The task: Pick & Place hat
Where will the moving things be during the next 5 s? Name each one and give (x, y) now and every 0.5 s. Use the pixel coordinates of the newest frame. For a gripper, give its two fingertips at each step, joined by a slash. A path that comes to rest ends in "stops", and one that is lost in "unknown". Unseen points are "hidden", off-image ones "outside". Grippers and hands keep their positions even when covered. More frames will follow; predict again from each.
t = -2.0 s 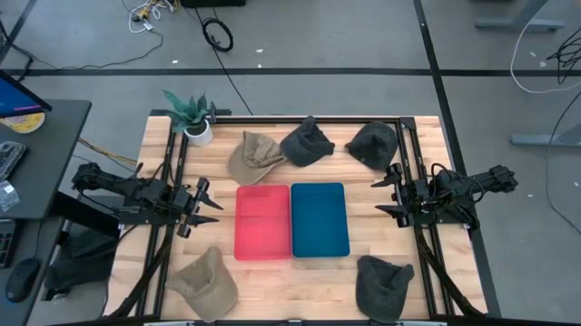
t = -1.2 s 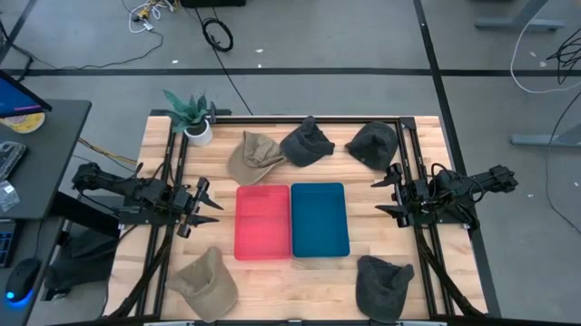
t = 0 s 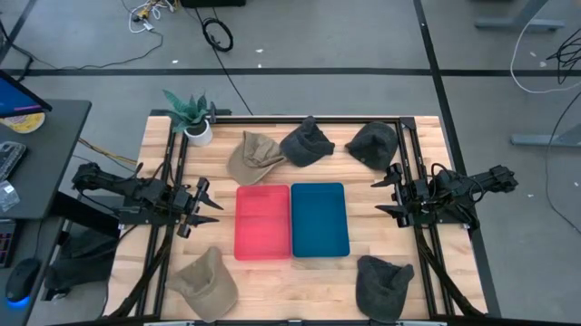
robot's right gripper: (375, 206)/(370, 187) (375, 206)/(370, 187) (375, 206)/(370, 187) (381, 202)/(373, 184) (443, 172)/(427, 155) (470, 158)/(449, 141) (518, 129)/(491, 111) (537, 121)/(506, 104) outside outside/(576, 59) (539, 111)/(511, 80)

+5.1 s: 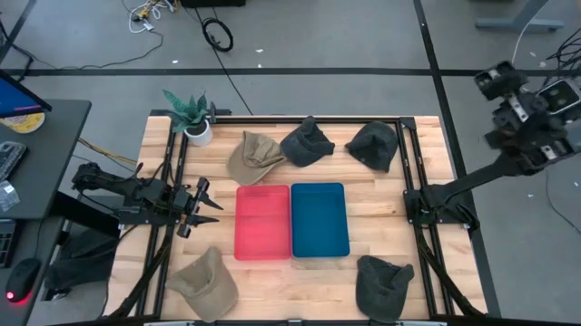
dark gray cap: (382, 288) (382, 288) (382, 288) (382, 288) (382, 288) (382, 288) (382, 288) (382, 288) (382, 290) (374, 273) (359, 250)
robot's right gripper: (530, 115)/(503, 82) (426, 150)/(417, 126) (400, 194)/(396, 175) (403, 240)/(405, 221) (398, 272)/(400, 253) (398, 289)/(397, 270) (392, 303)/(388, 283) (385, 300)/(385, 284) (384, 302)/(384, 295) (385, 283)/(385, 283) (366, 254)/(366, 253)

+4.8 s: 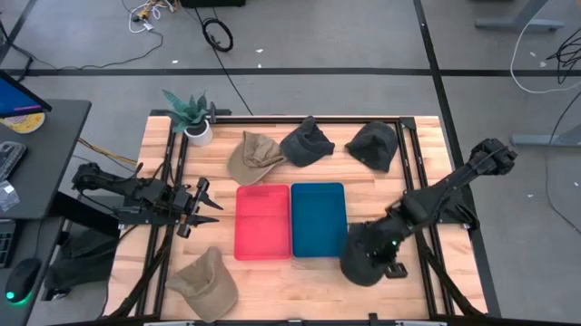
dark gray cap: (366, 254) (348, 244) (330, 233) (320, 229) stops
dark gray cap: (307, 143) (307, 143) (307, 143) (307, 143) (307, 143) (307, 143) (307, 143) (306, 145) (309, 156) (313, 178) (316, 211)
robot's right gripper: (375, 265)/(375, 265) (353, 235)/(353, 235) (333, 231)/(333, 231) (332, 236)/(331, 234) (336, 228)/(331, 214) (307, 182)/(310, 168) (300, 142)/(308, 135) (304, 152)/(311, 144) (308, 142)/(308, 142) (319, 174)/(319, 174) (324, 213)/(324, 213)

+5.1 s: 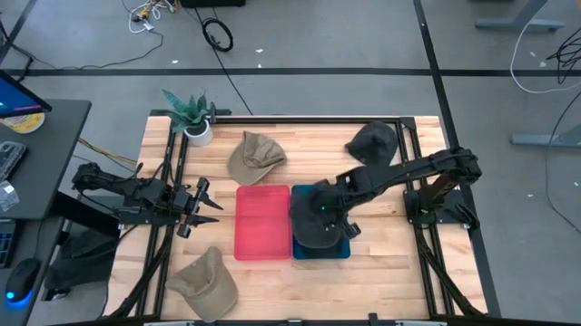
dark gray cap: (316, 218) (319, 226) stops
robot's right gripper: (327, 217)/(327, 217) (328, 226)/(328, 226) (332, 231)/(332, 231) (331, 233)/(329, 230) (328, 221)/(325, 207) (346, 180)/(348, 169) (369, 150)/(376, 141) (378, 144)/(385, 136) (379, 148)/(387, 141) (377, 149)/(386, 143) (382, 147)/(382, 147)

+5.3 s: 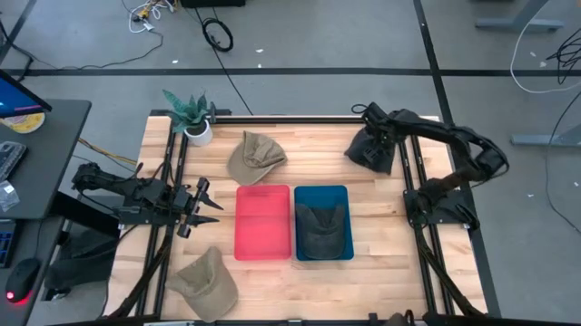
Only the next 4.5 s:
dark gray cap: (371, 149) (352, 165) (329, 187) (320, 206) (318, 213) stops
robot's right gripper: (383, 147)/(383, 147) (373, 158)/(373, 158) (342, 181)/(342, 181) (333, 207)/(333, 207) (332, 208)/(332, 208) (330, 210)/(330, 209) (328, 210)/(330, 203) (305, 212)/(306, 203) (304, 234)/(304, 225) (306, 234)/(305, 225)

